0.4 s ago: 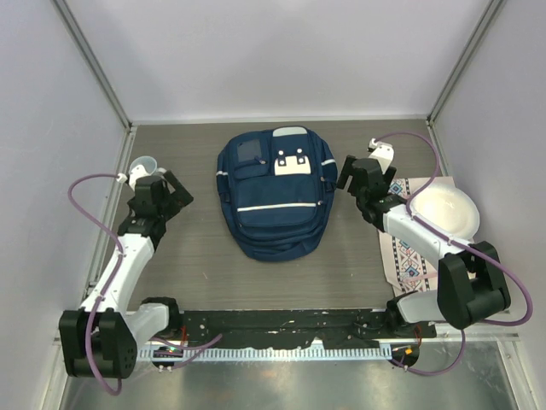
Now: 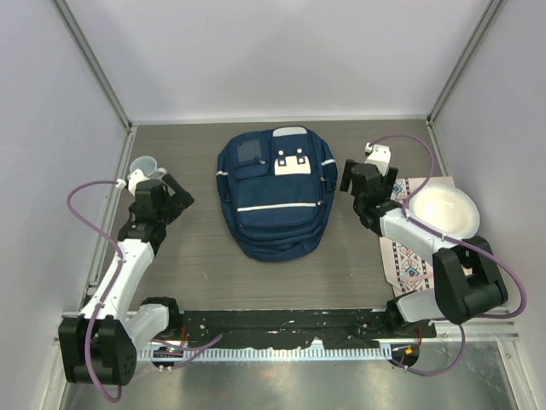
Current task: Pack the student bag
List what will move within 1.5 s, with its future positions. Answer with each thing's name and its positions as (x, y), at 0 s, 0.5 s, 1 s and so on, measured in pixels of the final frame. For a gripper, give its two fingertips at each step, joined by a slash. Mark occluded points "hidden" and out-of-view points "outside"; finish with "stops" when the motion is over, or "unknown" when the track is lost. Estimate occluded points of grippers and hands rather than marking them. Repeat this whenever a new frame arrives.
robot's right gripper: (352, 179)/(381, 184) (372, 191)/(401, 198) (379, 196)/(406, 203) (379, 198)/(407, 206)

